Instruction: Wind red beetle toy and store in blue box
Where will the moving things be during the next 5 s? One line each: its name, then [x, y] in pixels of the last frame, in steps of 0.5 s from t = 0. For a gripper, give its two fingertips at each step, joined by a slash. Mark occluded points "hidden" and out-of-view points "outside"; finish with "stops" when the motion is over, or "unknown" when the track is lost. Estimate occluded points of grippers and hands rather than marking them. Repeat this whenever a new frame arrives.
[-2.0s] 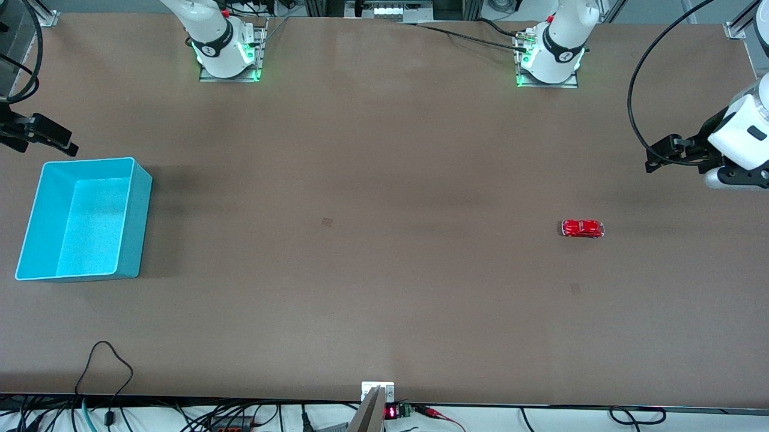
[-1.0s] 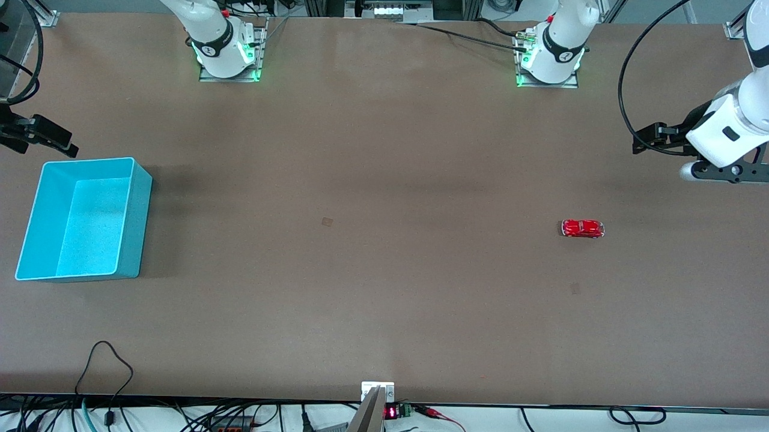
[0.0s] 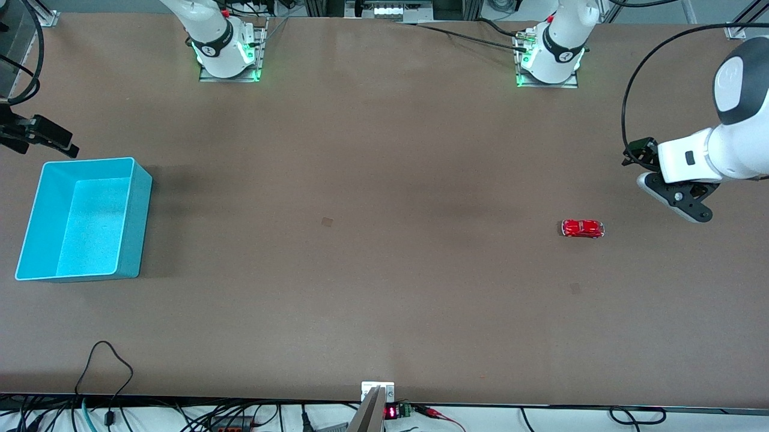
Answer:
red beetle toy car: [582, 228] [582, 228] [582, 228] [582, 228] [582, 228] [582, 228] [586, 230] [612, 229] [636, 229] [630, 229] [560, 229]
robot's left gripper: [627, 162]/[662, 186] [616, 184]/[637, 215] [596, 207]/[608, 238] [587, 206]/[593, 236] [584, 212]/[589, 241] [582, 223]/[584, 237] [583, 223]/[586, 237] [610, 222]/[613, 236] [635, 222]/[639, 236] [629, 211]/[635, 238] [638, 198]/[644, 229]

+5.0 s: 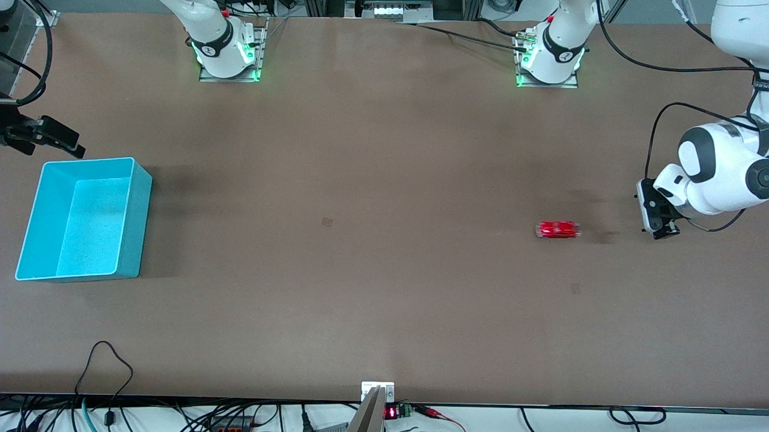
red beetle toy car: [558, 229] [416, 228] [260, 224] [173, 221] stops
robot's left gripper: [638, 198]/[645, 229] [639, 188]/[649, 219] [642, 178]/[657, 210] [644, 163]/[668, 193] [644, 149]/[683, 172] [621, 156]/[664, 165] [619, 167]/[662, 174] [627, 177]/[671, 180] [618, 167]/[662, 167] [613, 163]/[656, 163] [615, 161]/[658, 161]
robot's right gripper: [34, 154]/[80, 157] [34, 154]/[80, 157] [34, 154]/[79, 157] [37, 156]/[82, 159] [58, 172]/[101, 173] [70, 179]/[111, 180] [91, 202]/[130, 201] [108, 227]/[143, 212] [125, 233]/[149, 206] [144, 240]/[158, 208] [155, 238]/[165, 207]

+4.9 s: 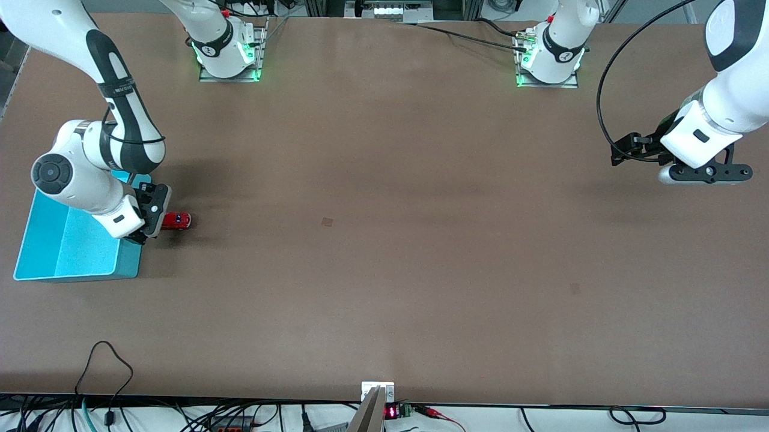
red beetle toy car: [169, 221] [169, 221] [169, 221] [167, 227] [158, 246] [117, 232] [98, 208] [104, 216] [106, 222] stops
robot's left gripper: [615, 161]/[658, 161] [628, 167]/[672, 167] [632, 155]/[678, 156] [631, 154]/[677, 154] [631, 147]/[678, 149] [631, 147]/[678, 149] [632, 145]/[679, 148] stops
robot's right gripper: [153, 238]/[163, 207] [163, 238]/[172, 208] [171, 235]/[178, 207] [168, 238]/[174, 223] [155, 257]/[170, 245] [115, 240]/[134, 236] [90, 214]/[108, 216] [96, 223]/[113, 224] [98, 228]/[115, 229] [93, 230]/[116, 231] [46, 220]/[83, 221]

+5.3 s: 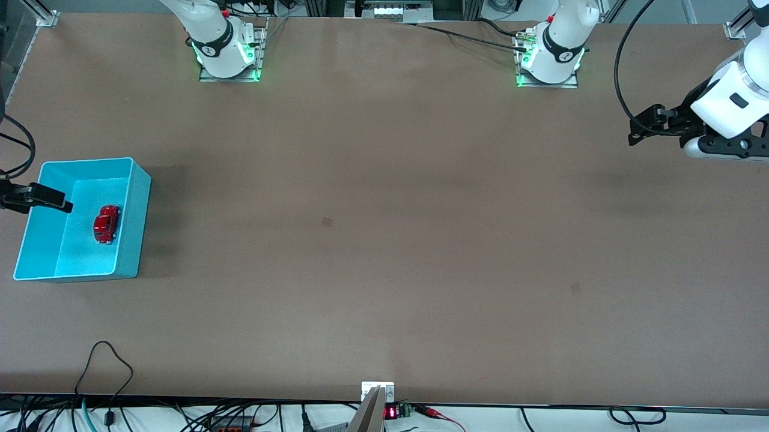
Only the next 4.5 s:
robot's right gripper: [31, 213]/[70, 212] [37, 183]/[79, 184] [20, 159]/[64, 163] [27, 151]/[72, 155] [31, 146]/[76, 149] [17, 147]/[63, 151] [22, 150]/[67, 154] [38, 153]/[83, 157] [38, 147]/[83, 150] [33, 141]/[79, 145]

